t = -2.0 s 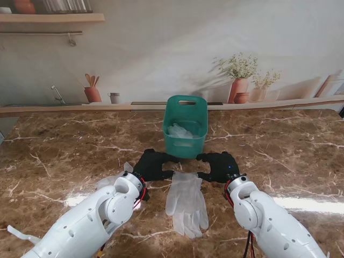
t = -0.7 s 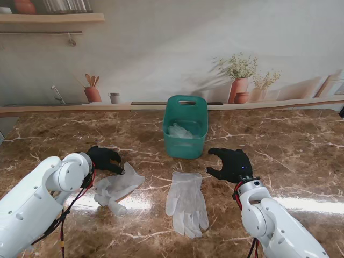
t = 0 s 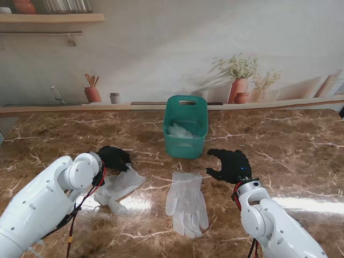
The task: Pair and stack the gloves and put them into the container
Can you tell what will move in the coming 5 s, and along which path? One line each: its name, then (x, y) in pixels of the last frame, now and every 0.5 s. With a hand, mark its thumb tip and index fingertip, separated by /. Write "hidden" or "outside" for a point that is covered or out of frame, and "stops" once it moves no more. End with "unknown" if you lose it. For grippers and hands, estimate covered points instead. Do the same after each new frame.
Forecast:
translucent white glove: (118, 188) (126, 182) (144, 182) (157, 185) (160, 188) (163, 191) (163, 190) (164, 189) (180, 189) (173, 207) (178, 221)
left black robot hand: (128, 169)/(130, 163) (133, 165)/(136, 158) (143, 165)/(145, 155) (153, 169)/(156, 157) (154, 173)/(158, 162) (157, 173)/(161, 162) (159, 172)/(163, 161) (160, 173)/(164, 162) (157, 177)/(162, 167) (158, 194)/(161, 181) (162, 210)/(166, 198)
right black robot hand: (206, 170)/(207, 153) (199, 173)/(201, 156) (180, 186)/(182, 164) (174, 187)/(178, 161) (190, 167)/(189, 147) (189, 175)/(186, 150) (180, 187)/(179, 163) (175, 188)/(180, 173) (186, 180)/(190, 169) (185, 199)/(188, 187) (187, 211)/(189, 196)

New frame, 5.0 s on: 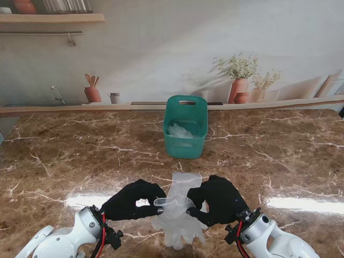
translucent white glove: (178, 221) (184, 220) (185, 217) (188, 207) (188, 205) (188, 205) (188, 205) (188, 205) (189, 204) (192, 189) (192, 194)
translucent white glove: (187, 204) (187, 204) (187, 204) (187, 204) (187, 204) (187, 204) (187, 204) (187, 204) (187, 204) (192, 190) (192, 195)
left black robot hand: (162, 210)/(166, 198) (169, 212)/(172, 199) (170, 201)/(173, 189) (172, 186)/(172, 175) (173, 181)/(173, 170) (169, 180)/(170, 165) (161, 178)/(161, 161) (155, 177)/(154, 158) (151, 175)/(150, 158) (150, 174)/(148, 157) (149, 173)/(148, 157)
right black robot hand: (187, 211)/(189, 196) (195, 210)/(196, 194) (192, 199)/(193, 184) (191, 183)/(192, 171) (191, 180)/(193, 169) (194, 180)/(197, 166) (191, 181)/(194, 165) (185, 185)/(189, 167) (187, 183)/(186, 171) (194, 168)/(192, 158) (195, 184)/(191, 175)

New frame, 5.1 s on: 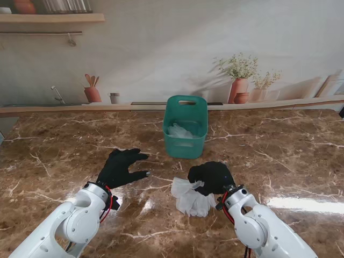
translucent white glove: (192, 196) (192, 197) (192, 198) (191, 198) (195, 201) (197, 202) (197, 203) (196, 203) (192, 199) (190, 188) (191, 195)
translucent white glove: (192, 197) (192, 198) (192, 199) (191, 199) (195, 202) (197, 204) (197, 204) (196, 204) (193, 200) (190, 189) (191, 196)
right black robot hand: (195, 189)/(190, 180) (191, 190)/(181, 183) (188, 192)/(170, 185) (184, 193)/(160, 188) (188, 194)/(173, 191) (191, 195)/(177, 188) (191, 195)/(174, 184) (191, 193)/(183, 190) (189, 186)/(181, 183) (193, 181)/(186, 177) (197, 200)/(189, 195)

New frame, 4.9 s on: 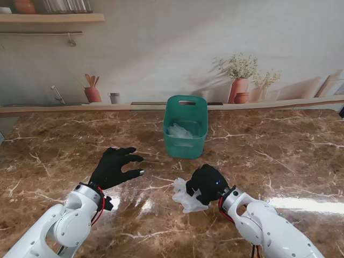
translucent white glove: (191, 195) (191, 196) (194, 193) (194, 160) (191, 139) (188, 121) (190, 127) (189, 131) stops
translucent white glove: (191, 196) (191, 197) (194, 194) (194, 161) (191, 139) (188, 121) (190, 128) (189, 131) stops
left black robot hand: (143, 172)/(143, 159) (143, 172)/(144, 160) (144, 173)/(144, 161) (145, 174)/(145, 161) (143, 174)/(144, 161) (141, 174)/(142, 161) (140, 174)/(141, 161) (139, 175)/(139, 162) (138, 174)/(139, 161) (138, 174)/(139, 161) (140, 169)/(140, 151)
right black robot hand: (197, 198)/(190, 193) (194, 208)/(186, 199) (194, 200)/(187, 196) (195, 166)/(188, 164) (192, 143)/(185, 141) (188, 123)/(181, 121) (188, 129)/(181, 129) (186, 134)/(180, 131) (185, 137)/(177, 128) (185, 131)/(176, 118) (191, 129)/(185, 108)

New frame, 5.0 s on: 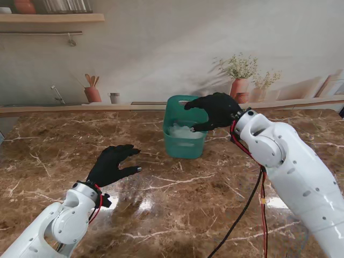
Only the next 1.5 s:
left black robot hand: (140, 169)/(140, 151) (147, 166)/(147, 146) (149, 167)/(150, 146) (149, 167)/(150, 146)
right black robot hand: (191, 129)/(185, 108) (196, 157)/(194, 132) (201, 167)/(200, 144) (204, 168)/(203, 144)

